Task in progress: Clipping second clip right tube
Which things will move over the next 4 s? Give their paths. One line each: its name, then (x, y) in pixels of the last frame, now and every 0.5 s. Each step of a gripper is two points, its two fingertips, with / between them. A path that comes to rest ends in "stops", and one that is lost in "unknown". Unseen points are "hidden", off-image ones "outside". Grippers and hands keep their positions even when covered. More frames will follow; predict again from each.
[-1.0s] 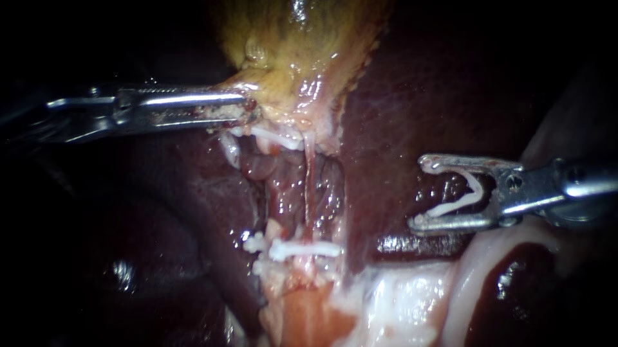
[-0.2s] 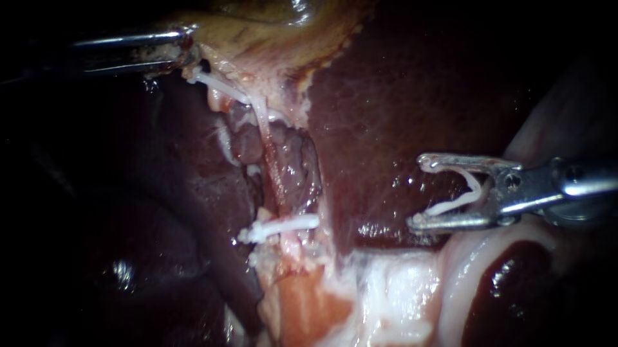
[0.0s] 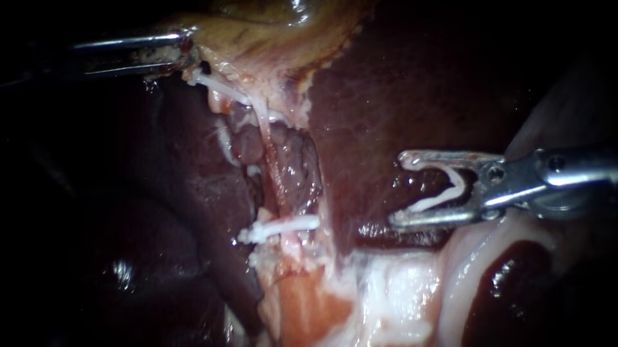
white surgical clip: (436, 187) (354, 204) (301, 212) (295, 214) (289, 216) (284, 221) (280, 228) (275, 235) (282, 239)
right gripper: (400, 158)/(391, 221) (320, 183)/(306, 242) (275, 190)/(256, 246) (268, 193)/(252, 246) (261, 196)/(247, 246) (252, 207)/(242, 250) (242, 221)/(236, 256) (233, 234)/(230, 261) (242, 244)/(238, 264)

